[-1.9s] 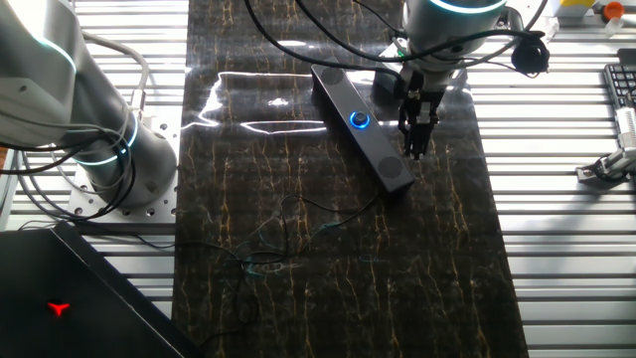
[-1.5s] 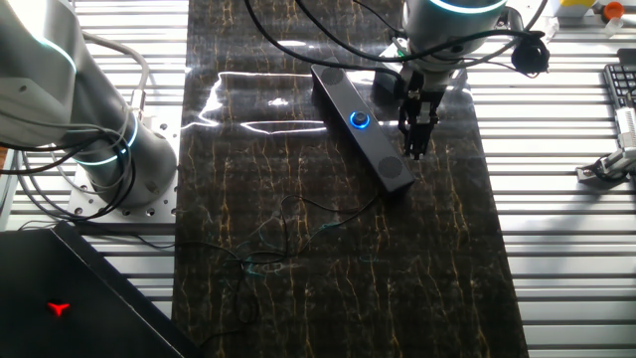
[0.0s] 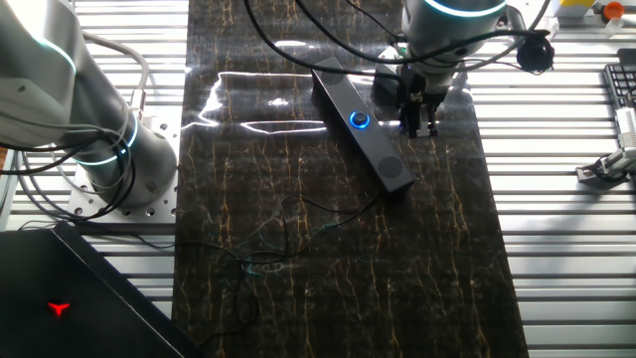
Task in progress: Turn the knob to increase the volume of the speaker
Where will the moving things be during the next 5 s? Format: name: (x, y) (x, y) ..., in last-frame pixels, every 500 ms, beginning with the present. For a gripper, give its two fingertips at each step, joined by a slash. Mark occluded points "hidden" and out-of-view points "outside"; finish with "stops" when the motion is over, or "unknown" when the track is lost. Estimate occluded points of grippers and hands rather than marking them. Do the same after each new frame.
gripper: (405, 130)/(405, 130) (410, 122)/(410, 122) (408, 123)/(408, 123) (408, 124)/(408, 124) (409, 124)/(409, 124) (410, 124)/(410, 124) (390, 103)/(390, 103) (378, 103)/(381, 110) (374, 105)/(378, 113) stops

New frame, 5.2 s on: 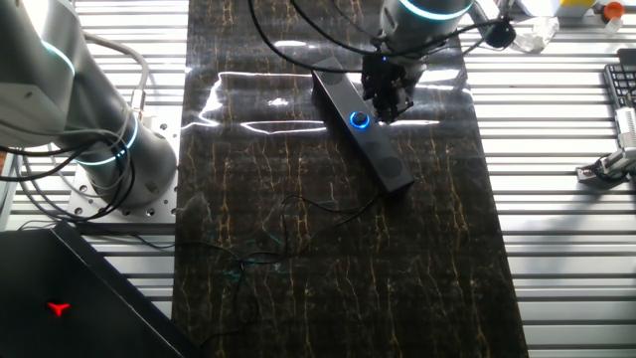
gripper: (370, 103)/(377, 118) (369, 102)/(377, 119) (357, 103)/(365, 120) (356, 107)/(363, 123) (356, 108)/(364, 124) (353, 110)/(366, 124) (351, 113)/(368, 123) (351, 117)/(369, 125) stops

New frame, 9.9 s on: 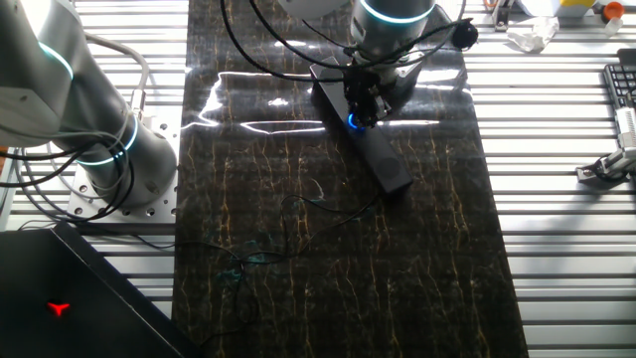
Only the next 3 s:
gripper: (355, 116)/(360, 125) (356, 115)/(359, 125) (358, 115)/(358, 125) (359, 115)/(357, 125) (359, 115)/(357, 125) (359, 112)/(357, 128) (361, 95)/(361, 123)

